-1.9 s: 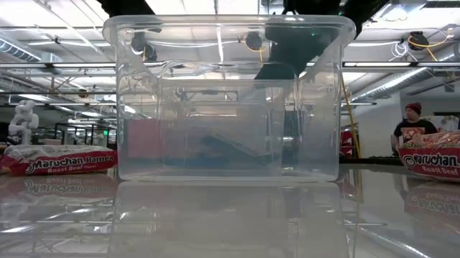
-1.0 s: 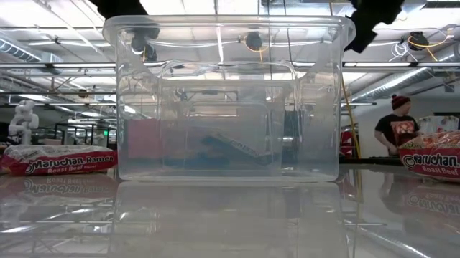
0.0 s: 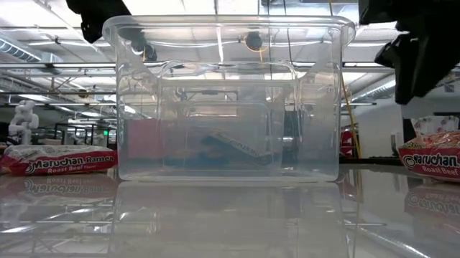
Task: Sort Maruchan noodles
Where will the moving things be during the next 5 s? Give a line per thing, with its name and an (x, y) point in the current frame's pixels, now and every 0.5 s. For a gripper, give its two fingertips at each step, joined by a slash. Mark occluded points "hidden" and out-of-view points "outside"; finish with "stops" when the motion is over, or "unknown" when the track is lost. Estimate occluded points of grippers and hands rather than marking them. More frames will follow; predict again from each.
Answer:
red Maruchan ramen packet: (444, 156) (444, 156) (446, 163) (451, 165) (441, 103) (430, 41) (394, 4) (320, 2) (290, 46) (271, 102) (251, 136)
robot's left gripper: (138, 40)/(138, 32) (147, 33)/(147, 24) (147, 32)/(145, 24) (154, 31)/(152, 24) (153, 33)/(152, 26) (148, 41)/(147, 34) (129, 58)/(129, 51) (107, 68)/(106, 63) stops
robot's right gripper: (415, 93)/(402, 101) (427, 130)/(410, 133) (428, 159)/(416, 159) (435, 162)/(435, 162) (418, 97)/(418, 97) outside outside outside (248, 11)/(248, 11) (237, 69)/(237, 69) (237, 68)/(237, 72)

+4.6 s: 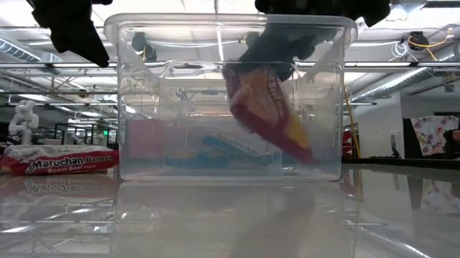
red Maruchan ramen packet: (267, 113) (247, 141) (239, 153) stops
red Maruchan ramen packet: (60, 160) (60, 160) (60, 160) (60, 160) (60, 160) (66, 159) (88, 160) (109, 161) (111, 161) (116, 159) (121, 135)
robot's left gripper: (106, 67)/(105, 62) (107, 67)/(106, 62) (78, 88)/(80, 86) outside outside (31, 162)/(14, 171) (37, 164)/(11, 172) (42, 161)/(29, 162) (57, 178)/(46, 182) (67, 175)/(62, 177) (73, 144)/(73, 144)
robot's right gripper: (237, 70)/(237, 71) (235, 63)/(235, 69) (266, 12)/(263, 21) (285, 36)/(282, 43) (287, 40)/(283, 46) stops

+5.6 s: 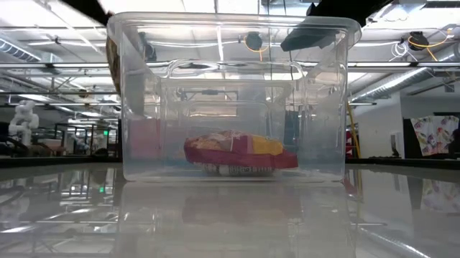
red Maruchan ramen packet: (128, 66) (143, 20) (161, 30) (177, 95) (187, 135) stops
robot's left gripper: (111, 30)/(111, 30) outside outside (156, 5)/(153, 4) (153, 11)/(150, 8) outside outside outside outside outside outside
robot's right gripper: (288, 43)/(285, 48) (287, 44)/(285, 47) (287, 47)/(287, 47) (287, 47)/(287, 47) (289, 49)/(288, 49) (290, 45)/(290, 45) (291, 45)/(290, 45) (291, 44)/(291, 44) (286, 34)/(285, 34) stops

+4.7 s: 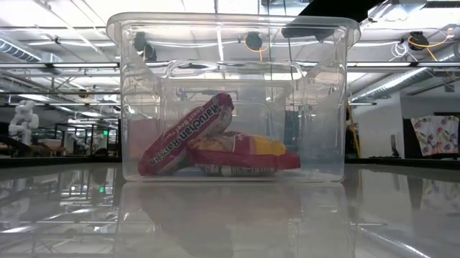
red Maruchan ramen packet: hidden hidden (3, 166) (4, 125) (60, 75) (118, 38) (176, 1) (191, 2) (192, 2) (195, 2) (190, 6)
robot's left gripper: outside outside outside outside (42, 47)/(42, 47) (96, 14)/(96, 14) outside outside outside outside outside
robot's right gripper: (286, 34)/(286, 34) (286, 40)/(286, 40) (281, 30)/(281, 30) (273, 11)/(273, 11) outside outside outside outside/(222, 2) outside outside outside

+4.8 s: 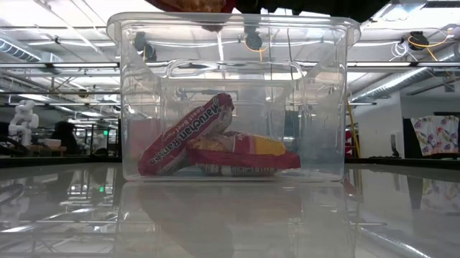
red Maruchan ramen packet: (187, 135) (187, 135) (187, 135) (187, 138) (186, 141) (185, 144) stops
red Maruchan ramen packet: (193, 3) (187, 10) (197, 33) (220, 69) (230, 89) (237, 104) (240, 110) stops
robot's left gripper: outside outside outside (141, 1)/outside (141, 0)/outside outside (152, 14)/(153, 14) (157, 15)/(155, 12) (148, 38)/(147, 37) (143, 49)/(143, 49) (138, 68)/(137, 68)
robot's right gripper: outside outside (218, 10)/(217, 23) (230, 45)/(230, 57) (236, 48)/(235, 64) (249, 21)/(246, 34) (262, 16)/(261, 18) (274, 40)/(274, 40) (298, 41)/(298, 41) (312, 43)/(312, 43) (315, 52)/(315, 52)

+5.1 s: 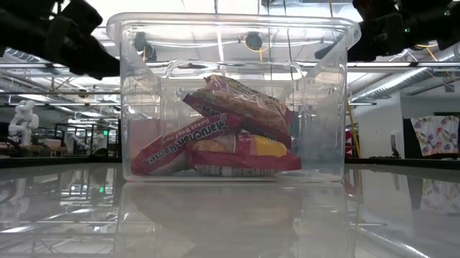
robot's left gripper: (135, 71)/(135, 71) (123, 75)/(123, 75) (122, 78)/(122, 78) (121, 80)/(120, 80) stops
robot's right gripper: (316, 54)/(316, 54) (322, 64)/(322, 64) (329, 68)/(329, 68) (335, 73)/(335, 73) (337, 70)/(337, 70) (342, 66)/(342, 66) (347, 71)/(347, 71) (352, 67)/(352, 67) (354, 67)/(354, 67) (357, 67)/(357, 67) (360, 71)/(360, 71)

